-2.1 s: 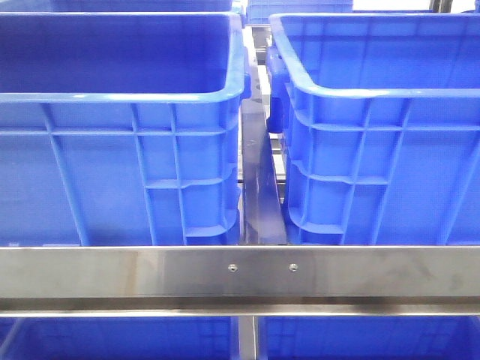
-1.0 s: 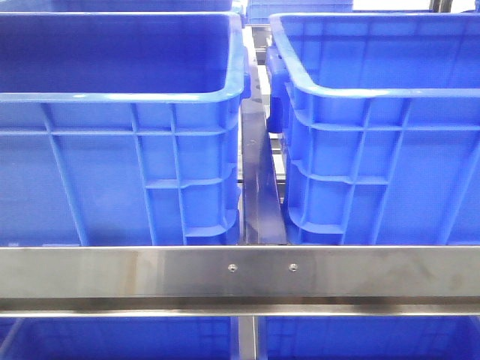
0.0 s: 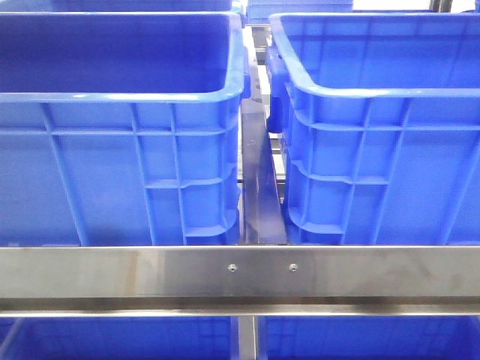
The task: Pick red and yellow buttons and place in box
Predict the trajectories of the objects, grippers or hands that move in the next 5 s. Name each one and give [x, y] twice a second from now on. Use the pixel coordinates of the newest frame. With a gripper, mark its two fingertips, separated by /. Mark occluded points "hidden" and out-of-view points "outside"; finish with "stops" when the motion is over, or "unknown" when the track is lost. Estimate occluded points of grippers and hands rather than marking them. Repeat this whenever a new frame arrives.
left gripper: outside outside [11, 48]/[55, 45] [59, 116]/[104, 112] [70, 145]/[112, 141] [80, 151]/[108, 148] [81, 102]/[105, 95] outside outside outside outside

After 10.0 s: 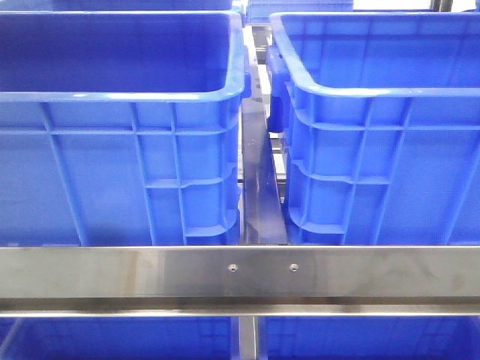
red push button: hidden [426, 13] hidden hidden hidden hidden [391, 99] stops
right gripper: outside outside outside outside [373, 107]/[402, 109] [376, 81]/[415, 81] [388, 24]/[434, 21] outside outside outside outside

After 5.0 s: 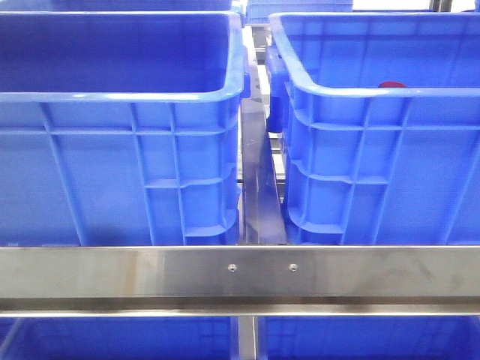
left gripper: outside outside outside outside [0, 141]/[36, 139] [3, 145]/[31, 142] [2, 66]/[23, 60] outside outside outside outside

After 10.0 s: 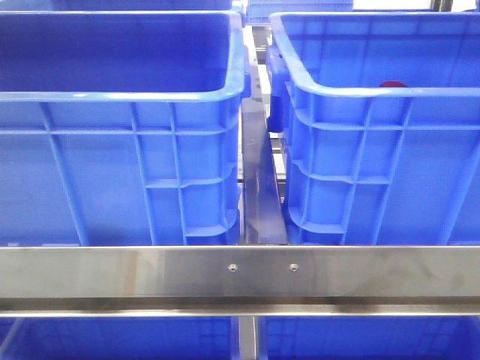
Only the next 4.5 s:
yellow push button: hidden [475, 76] [469, 88] hidden [464, 99] stops
right gripper: outside [463, 62]/[478, 65] [453, 78]/[478, 80] [447, 88]/[478, 91] [433, 81]/[478, 84] [443, 45]/[478, 47] outside outside outside outside

